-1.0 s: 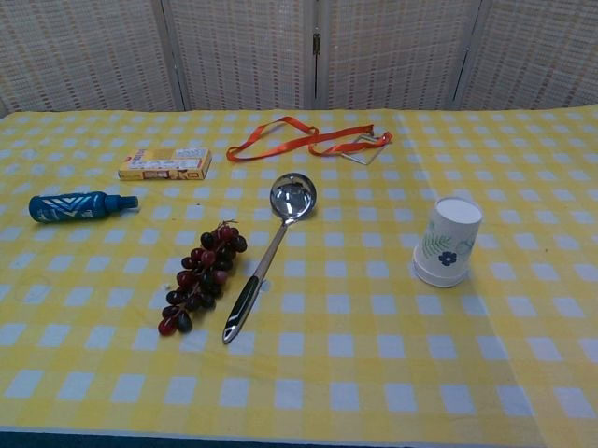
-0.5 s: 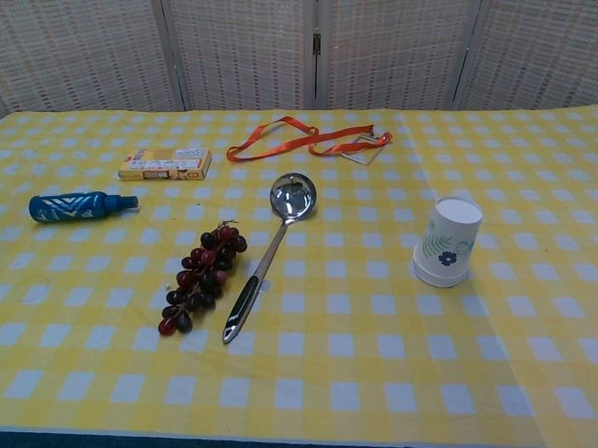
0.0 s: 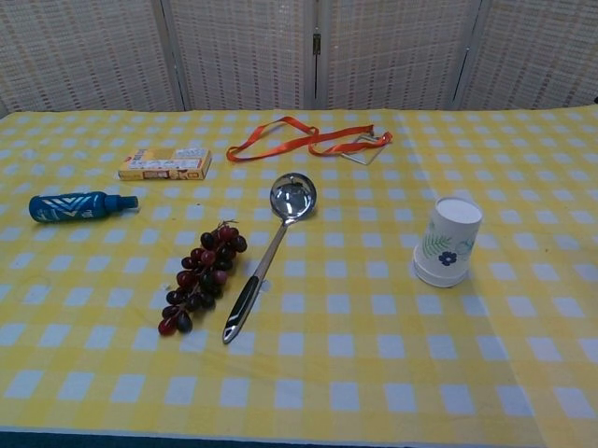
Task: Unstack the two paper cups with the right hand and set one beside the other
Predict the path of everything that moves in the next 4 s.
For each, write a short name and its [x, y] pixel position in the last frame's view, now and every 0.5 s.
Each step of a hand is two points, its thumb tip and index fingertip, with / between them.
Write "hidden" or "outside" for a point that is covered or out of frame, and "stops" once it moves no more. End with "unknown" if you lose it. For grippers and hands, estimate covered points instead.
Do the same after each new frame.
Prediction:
paper cup with blue flower and fern: [448, 239] [448, 239] [448, 238] [448, 237] [446, 207] [501, 160] [515, 213] [509, 235] [503, 238]
paper cup with green flower: [447, 245] [447, 245] [446, 244] [445, 243] [437, 239] stops
right robot hand: outside [498, 223]/[446, 171] [481, 225]/[435, 182] [474, 226]/[435, 195] [474, 198]/[435, 169] [539, 149]/[496, 118] [550, 205]/[509, 174] [540, 229]/[501, 198] [554, 216]/[511, 171]

